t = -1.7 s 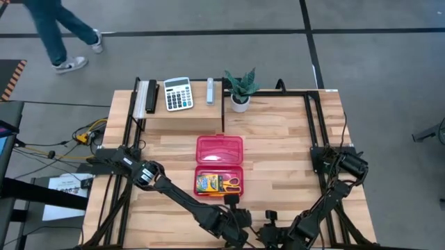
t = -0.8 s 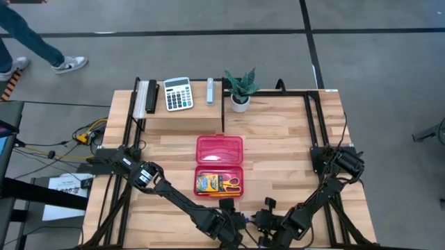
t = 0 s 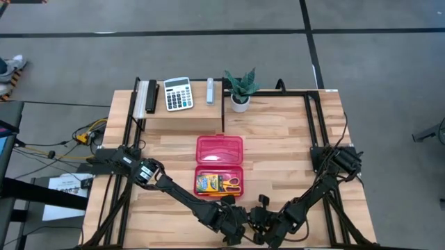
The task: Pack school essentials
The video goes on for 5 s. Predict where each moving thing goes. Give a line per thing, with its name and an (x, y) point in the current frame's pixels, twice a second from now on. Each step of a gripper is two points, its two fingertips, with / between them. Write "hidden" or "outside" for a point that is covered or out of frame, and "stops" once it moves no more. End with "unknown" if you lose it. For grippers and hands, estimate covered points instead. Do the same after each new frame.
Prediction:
robot's left gripper: (239, 216)/(240, 223) (240, 219)/(240, 220) (241, 216)/(241, 216) (241, 217)/(241, 217) (235, 214)/(237, 222) (233, 206)/(236, 215) (238, 206)/(238, 206) (235, 191)/(235, 191) (227, 177)/(228, 183) (238, 182)/(241, 193) (203, 153)/(206, 168)
robot's right gripper: (245, 221)/(246, 216) (246, 223)/(247, 218) (248, 225)/(248, 220) (243, 218)/(244, 213) (243, 218)/(244, 213) (241, 217)/(242, 212) (246, 222)/(246, 217) (253, 224)/(253, 219) (252, 224)/(253, 219) (251, 227)/(251, 222) (270, 182)/(271, 175)

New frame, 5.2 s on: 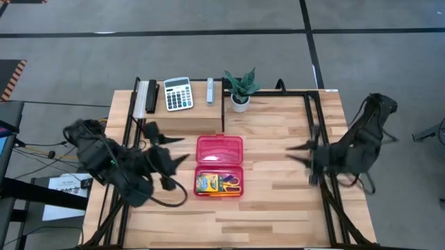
robot's left gripper: (185, 139)/(189, 153) (174, 145)/(178, 155) (160, 159)/(154, 169) (165, 156)/(162, 166) (168, 155)/(166, 165) (168, 147)/(168, 156) (162, 133)/(166, 140) (162, 132)/(165, 138) (158, 128)/(156, 134) (180, 140)/(183, 150) (184, 143)/(188, 151)
robot's right gripper: (285, 157)/(286, 150) (287, 146)/(288, 140) (286, 139)/(287, 134) (278, 144)/(279, 139) (277, 146)/(278, 141) (277, 146)/(278, 142) (277, 148)/(277, 144) (278, 162)/(277, 157) (277, 154)/(277, 149) (287, 137)/(286, 133) (286, 127)/(287, 123)

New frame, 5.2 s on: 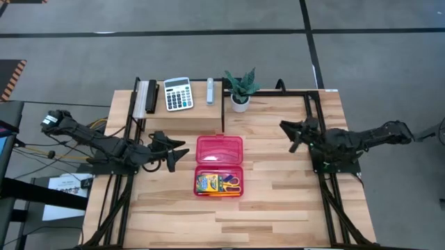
pink plastic pencil case: (219, 166) (219, 166) (219, 166) (219, 166) (218, 167) (215, 174) (213, 176) stops
small purple sharpener: (228, 178) (228, 178) (228, 178) (228, 178) (228, 178) (226, 183) (225, 185) (223, 184) (222, 185) (222, 187) (222, 188)
yellow crayon box: (209, 183) (209, 183) (209, 183) (209, 183) (209, 183) (207, 191) (207, 194) (206, 195) stops
yellow-handled scissors: (229, 185) (229, 185) (229, 185) (229, 185) (229, 185) (227, 190) (227, 192) (225, 190) (225, 191) (224, 193) (223, 195)
yellow pencils: (219, 194) (219, 194) (219, 194) (219, 194) (219, 194) (219, 201) (218, 203) (218, 203) (217, 204) (217, 205) (215, 207)
robot's left gripper: (186, 143)/(189, 150) (188, 144)/(191, 149) (192, 159)/(195, 166) (197, 175)/(200, 181) (198, 177)/(200, 182) (198, 176)/(200, 182) (198, 184)/(200, 189) (191, 193)/(193, 196) (191, 190)/(192, 192) stops
robot's right gripper: (279, 124)/(281, 121) (257, 132)/(263, 128) (239, 139)/(247, 135) (238, 142)/(244, 138) (240, 140)/(240, 140) (234, 143)/(234, 143) (234, 151)/(236, 148) (230, 150)/(235, 144) (225, 147)/(230, 141) (227, 147)/(232, 142) (228, 149)/(230, 146)

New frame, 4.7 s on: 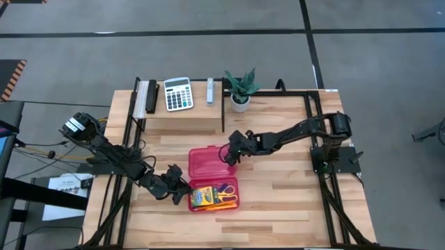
pink plastic pencil case: (213, 178) (213, 179) (208, 178) (203, 178) (201, 181) (206, 199) (210, 211) (210, 200) (208, 190) (208, 184) (207, 177)
small purple sharpener: (222, 187) (222, 189) (217, 189) (212, 189) (209, 192) (217, 207) (222, 216) (221, 205) (219, 197) (218, 192) (217, 186)
yellow crayon box: (204, 197) (203, 197) (198, 196) (193, 195) (191, 198) (200, 218) (206, 231) (205, 217) (202, 206) (200, 198) (199, 190)
yellow-handled scissors: (224, 194) (223, 196) (218, 196) (212, 197) (210, 200) (221, 214) (227, 223) (226, 213) (222, 205) (220, 200) (217, 194)
yellow pencils: (216, 206) (215, 207) (208, 206) (201, 205) (198, 209) (212, 227) (218, 238) (217, 226) (212, 217) (209, 209) (206, 202)
robot's left gripper: (191, 188)/(192, 190) (192, 187)/(193, 190) (194, 184)/(195, 186) (193, 185)/(193, 187) (183, 168)/(183, 169) (177, 153)/(176, 155) (182, 159)/(182, 161) (183, 156)/(183, 158) (180, 168)/(179, 170) (184, 184)/(184, 186) (186, 193)/(187, 195)
robot's right gripper: (227, 150)/(232, 145) (229, 148)/(229, 148) (223, 151)/(223, 151) (224, 149)/(224, 149) (224, 149)/(224, 149) (223, 165)/(223, 165) (226, 181)/(226, 181) (226, 165)/(226, 165) (227, 160)/(227, 160) (231, 148)/(231, 148) (231, 150)/(231, 150)

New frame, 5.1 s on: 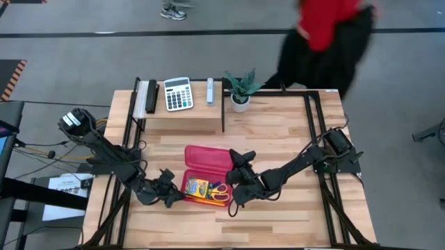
pink plastic pencil case: (207, 176) (204, 182) (207, 185) (207, 193) (207, 203) (207, 213) (207, 222) (209, 226) (213, 221) stops
small purple sharpener: (216, 185) (213, 189) (218, 192) (217, 198) (213, 203) (215, 212) (217, 221) (219, 223) (222, 216) stops
yellow crayon box: (198, 188) (196, 195) (200, 198) (200, 202) (198, 207) (198, 218) (198, 228) (201, 232) (206, 225) stops
yellow-handled scissors: (217, 193) (215, 198) (219, 200) (219, 204) (218, 209) (219, 218) (220, 228) (222, 230) (227, 223) stops
yellow pencils: (205, 201) (203, 206) (208, 210) (209, 215) (208, 222) (209, 231) (210, 240) (213, 242) (218, 235) (221, 232) (220, 237)
robot's left gripper: (185, 196)/(186, 198) (186, 193)/(187, 195) (187, 192)/(189, 194) (192, 192)/(193, 194) (191, 198)/(192, 200) (183, 196)/(183, 198) (180, 183)/(180, 185) (192, 190)/(191, 191) (197, 187)/(197, 190) (204, 179)/(204, 181) (205, 181)/(205, 182)
robot's right gripper: (230, 150)/(230, 149) (228, 154)/(228, 154) (230, 158)/(230, 158) (230, 165)/(230, 165) (230, 180)/(230, 180) (231, 183)/(231, 183) (232, 199)/(232, 199) (230, 213)/(230, 213) (232, 197)/(232, 197) (230, 184)/(230, 184) (230, 191)/(230, 191)

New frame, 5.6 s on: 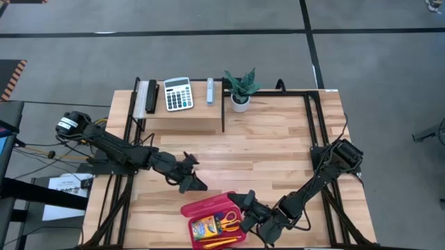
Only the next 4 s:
pink plastic pencil case: (214, 222) (213, 218) (212, 214) (212, 214) (212, 214) (211, 213) (207, 210) (202, 206) (199, 203)
small purple sharpener: (220, 216) (220, 216) (220, 216) (220, 216) (220, 216) (219, 215) (213, 210) (206, 203) hidden
yellow crayon box: (206, 227) (206, 227) (206, 227) (206, 227) (206, 227) (205, 227) (203, 223) (198, 216) hidden
yellow-handled scissors: (227, 222) (227, 222) (227, 222) (227, 222) (227, 222) (227, 221) (221, 213) (212, 200) hidden
yellow pencils: (218, 242) (218, 242) (218, 242) (218, 242) (218, 242) (218, 241) (216, 232) (212, 218) hidden
robot's left gripper: (207, 188)/(207, 190) (206, 188)/(207, 190) (208, 189)/(207, 191) (208, 183)/(208, 186) (198, 166)/(198, 166) (198, 179)/(198, 179) (201, 182)/(201, 182) (205, 184)/(205, 184) (207, 189)/(207, 189)
robot's right gripper: (229, 196)/(228, 196) (232, 200)/(234, 195) (240, 221)/(244, 211) (243, 241)/(243, 233) outside/(248, 244) outside/(241, 246) (233, 237)/(233, 233) (224, 218)/(225, 214) (217, 195)/(218, 191)

